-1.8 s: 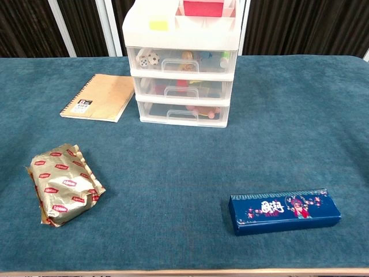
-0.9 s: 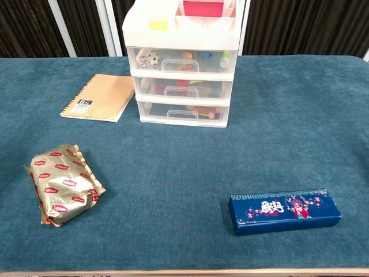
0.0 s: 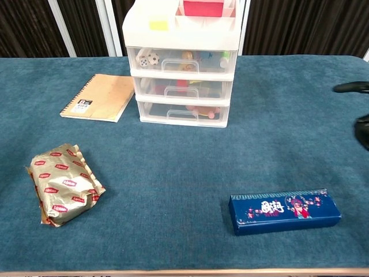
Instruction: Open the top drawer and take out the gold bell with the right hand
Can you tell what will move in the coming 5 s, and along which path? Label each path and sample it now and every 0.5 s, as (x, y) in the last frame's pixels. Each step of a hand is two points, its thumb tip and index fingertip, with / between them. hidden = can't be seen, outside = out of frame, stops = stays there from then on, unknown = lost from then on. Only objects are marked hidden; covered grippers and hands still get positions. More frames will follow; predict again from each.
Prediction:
black five-fingered robot hand: (367, 148)/(334, 89) (287, 134)/(257, 79) (231, 129)/(206, 80) (205, 122)/(187, 79) (192, 115)/(179, 74) (183, 112)/(173, 73) (182, 112)/(173, 77) (180, 107)/(172, 72) (179, 102)/(173, 68) (172, 103)/(168, 68) (171, 103)/(165, 70)

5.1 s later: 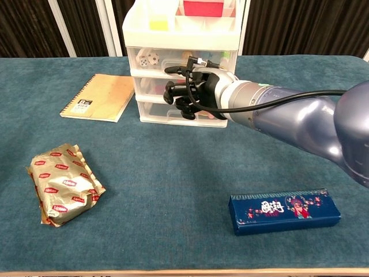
white plastic drawer cabinet: (183, 61) (181, 60) (180, 60) (179, 60) (177, 61) (175, 61) (173, 62) (171, 63) (169, 64) stops
clear plastic drawer: (182, 60) (180, 59) (179, 59) (178, 60) (176, 60) (174, 61) (171, 62) (168, 63) (165, 66) stops
gold bell with red string: (187, 57) (185, 56) (184, 56) (184, 56) (182, 57) (181, 59) (178, 60) (176, 62) (174, 65) stops
black five-fingered robot hand: (171, 103)/(165, 70) (167, 100)/(162, 68) (167, 100)/(161, 68) (164, 102)/(160, 68) (162, 103)/(157, 69) (159, 102)/(153, 69) (158, 104)/(150, 70) (156, 107)/(147, 72) (155, 112)/(144, 76) (155, 115)/(142, 79) (160, 112)/(144, 74)

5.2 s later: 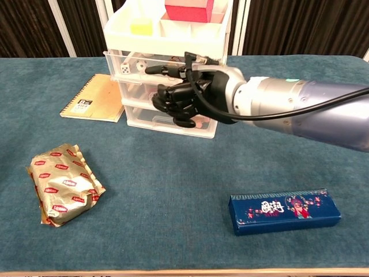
black five-fingered robot hand: (163, 111)/(146, 70) (206, 93)/(179, 52) (211, 87)/(180, 51) (206, 82)/(173, 52) (205, 84)/(174, 58) (210, 84)/(181, 58) (212, 86)/(182, 60) (210, 87)/(180, 61) (199, 84)/(172, 62) (186, 80)/(162, 63) (178, 81)/(156, 65)

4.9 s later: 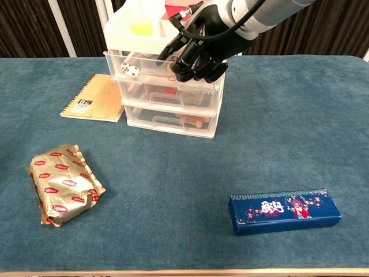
clear plastic drawer: (164, 68) (162, 72) (162, 73) (161, 75) (159, 79) (158, 81) (157, 84) (156, 85) (156, 87) (154, 88) (152, 90)
gold bell with red string: (174, 68) (171, 71) (170, 73) (168, 75) (166, 79) (165, 82) (165, 85) (163, 87) (164, 89) (162, 92) (161, 94)
black five-fingered robot hand: (180, 80)/(157, 63) (172, 83)/(150, 70) (173, 83)/(148, 71) (173, 82)/(147, 72) (172, 86)/(144, 78) (174, 90)/(144, 83) (175, 93)/(144, 87) (172, 93)/(142, 89) (175, 96)/(144, 92) (173, 97)/(141, 95) (172, 98)/(139, 97)

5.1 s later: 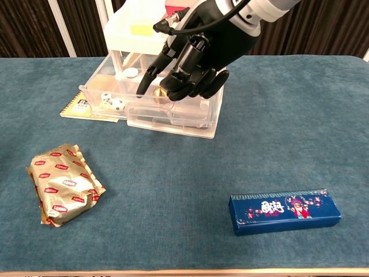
black five-fingered robot hand: (171, 99)/(138, 97) (172, 101)/(138, 98) (170, 92)/(139, 88) (172, 60)/(150, 47) (182, 44)/(155, 13) (164, 65)/(129, 32) (157, 54)/(114, 11) (164, 65)/(113, 19) (168, 77)/(112, 33) (165, 87)/(112, 48) (172, 92)/(122, 60)

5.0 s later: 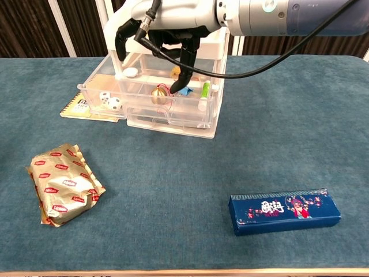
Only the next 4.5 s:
black five-fingered robot hand: (172, 92)/(122, 60) (178, 93)/(130, 65) (181, 96)/(135, 72) (180, 101)/(137, 80) (180, 104)/(143, 86) (179, 103)/(149, 87) (177, 103)/(150, 88) (175, 104)/(149, 91) (173, 105)/(152, 93) (173, 106)/(153, 94)

